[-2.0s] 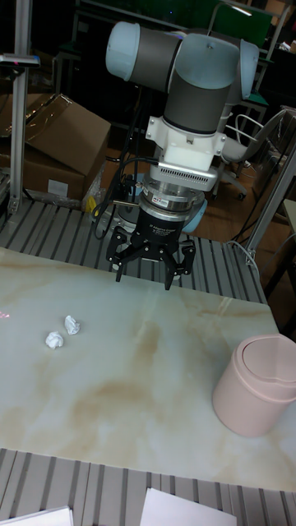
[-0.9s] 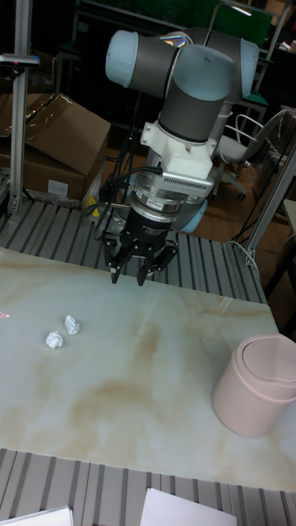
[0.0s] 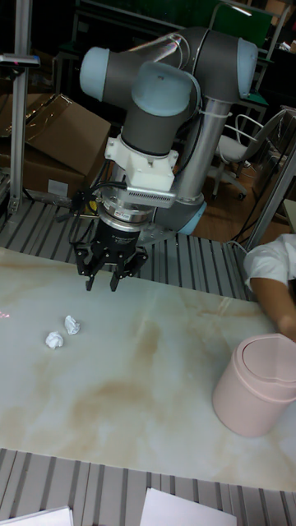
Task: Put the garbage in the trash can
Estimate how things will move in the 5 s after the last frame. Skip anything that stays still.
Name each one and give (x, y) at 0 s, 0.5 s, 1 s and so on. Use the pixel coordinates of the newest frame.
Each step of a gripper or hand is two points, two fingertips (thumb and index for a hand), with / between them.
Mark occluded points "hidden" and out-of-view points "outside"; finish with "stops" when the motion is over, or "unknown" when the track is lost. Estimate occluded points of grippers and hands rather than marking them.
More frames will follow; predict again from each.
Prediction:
crumpled white paper ball: (72, 325) (72, 325) (72, 325) (72, 325) (71, 324) (97, 335) (125, 347) (130, 350) (143, 357) (156, 363) (163, 355)
black two-finger gripper: (88, 290)/(113, 291) (77, 301)/(103, 301) (66, 312)/(93, 310) (55, 316)/(81, 314) (55, 313)/(81, 312) (58, 315)/(84, 314) (66, 320)/(92, 319) (80, 327)/(105, 325) (97, 332)/(115, 330) (114, 334)/(124, 333) (127, 337)/(139, 335)
human hand: (294, 350)/(284, 354) (291, 350)/(279, 353) (288, 350)/(273, 352) (256, 341)/(237, 341) (141, 347)/(116, 336) (121, 353)/(97, 346) (150, 358)/(128, 358) (155, 359)/(134, 360) (168, 364)/(148, 367) (180, 367)/(160, 373) (187, 360)/(169, 364)

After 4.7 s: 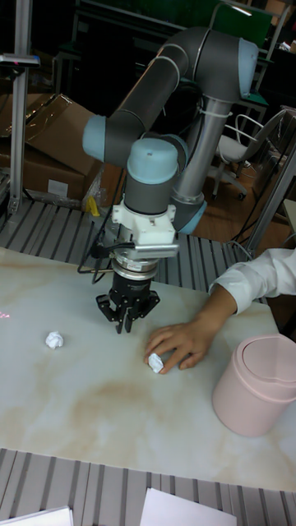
crumpled white paper ball: (156, 363) (168, 350) (181, 337) (195, 335) (206, 333) (205, 334) (205, 334) (201, 333) (193, 332) (186, 330) (186, 328)
black two-finger gripper: (119, 333)/(128, 332) (132, 339)/(145, 337) (146, 345)/(163, 342) (163, 339)/(180, 337) (176, 334)/(194, 333) (187, 333)/(205, 331) (194, 333)/(213, 331) (193, 332)/(208, 331) (187, 331)/(196, 329) (182, 329)/(187, 327) (181, 327)/(187, 325)
human hand: (180, 367)/(160, 373) (192, 355)/(175, 359) (205, 342)/(189, 345) (217, 339)/(204, 343) (228, 336)/(216, 341) (260, 335)/(244, 335) outside outside outside outside outside

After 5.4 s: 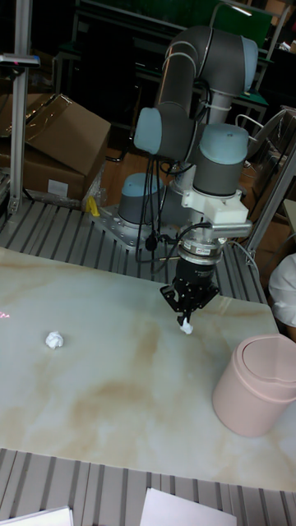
crumpled white paper ball: (186, 326) (193, 333) (200, 340) (206, 337) (211, 335) (227, 337) (246, 340) hidden hidden hidden hidden
black two-finger gripper: (181, 325)/(187, 323) (188, 332)/(194, 329) (195, 338)/(201, 335) (200, 335)/(206, 332) (206, 332)/(212, 330) (222, 334)/(228, 331) (240, 337)/(246, 334) (242, 347)/(254, 344) (240, 359)/(258, 356) (230, 354)/(257, 348) (222, 349)/(248, 342)

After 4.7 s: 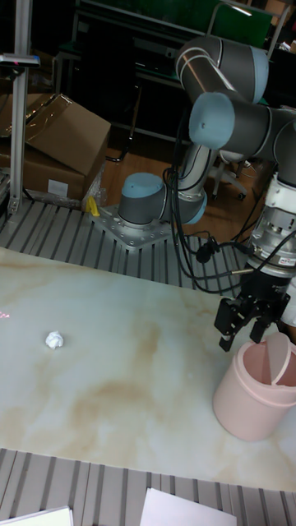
black two-finger gripper: (225, 350)/(256, 342) (219, 348)/(239, 342) (210, 345)/(219, 342) (195, 343)/(198, 342) (163, 342)/(166, 341) (137, 341)/(141, 340) (101, 343)/(119, 338) (64, 345)/(98, 337) (45, 354)/(82, 345) (43, 353)/(76, 344) (44, 347)/(71, 340)

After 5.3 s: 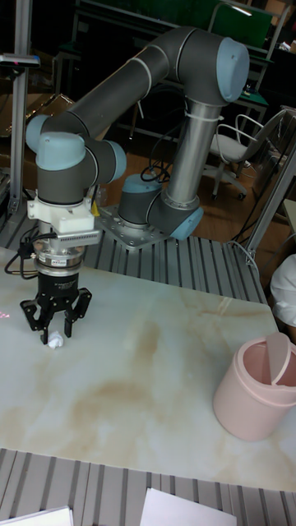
crumpled white paper ball: (55, 340) (68, 336) (84, 330) (102, 327) (139, 329) (177, 330) (214, 333) (250, 340) (266, 353) hidden hidden
black two-finger gripper: (44, 343)/(68, 337) (59, 340)/(79, 334) (76, 335)/(92, 331) (94, 333)/(107, 329) (131, 335)/(144, 331) (168, 336)/(181, 333) (205, 338)/(218, 334) (241, 345)/(254, 341) (257, 358)/(271, 354) (260, 363)/(281, 354) (263, 367)/(292, 355)

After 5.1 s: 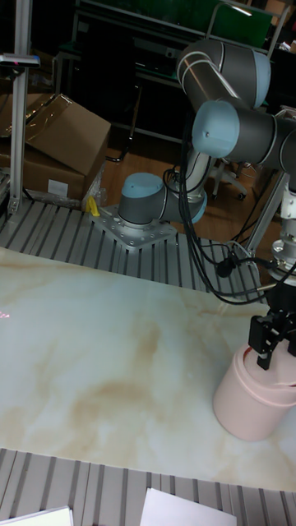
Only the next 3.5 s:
black two-finger gripper: (264, 368)/(294, 355) (268, 372)/(294, 358) (273, 376)/(294, 362) (275, 381)/(294, 367) (276, 386)/(294, 371) (259, 371)/(280, 359) (242, 357)/(264, 346) (232, 348)/(254, 339)

